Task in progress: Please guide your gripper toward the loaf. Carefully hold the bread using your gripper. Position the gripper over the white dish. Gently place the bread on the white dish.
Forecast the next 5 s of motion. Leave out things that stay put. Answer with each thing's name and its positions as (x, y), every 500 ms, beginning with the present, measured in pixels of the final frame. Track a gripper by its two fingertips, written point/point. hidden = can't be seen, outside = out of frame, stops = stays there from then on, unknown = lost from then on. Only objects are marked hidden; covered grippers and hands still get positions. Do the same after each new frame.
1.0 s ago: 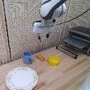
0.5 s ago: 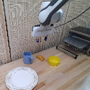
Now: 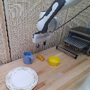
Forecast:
small bread loaf: (40, 58) (40, 58) (40, 58) (40, 58) (40, 57) (40, 54) (39, 47) (37, 40) (31, 44) (26, 50) (22, 63)
gripper: (45, 45)/(39, 47) (45, 51)/(39, 53) (44, 54)/(39, 56) (46, 57)/(40, 59) (46, 58)/(41, 60) (44, 57)/(40, 58) (43, 47)/(39, 48) (41, 39)/(37, 40) (35, 40)/(31, 41) (31, 49)/(26, 51) (26, 63)/(21, 66)

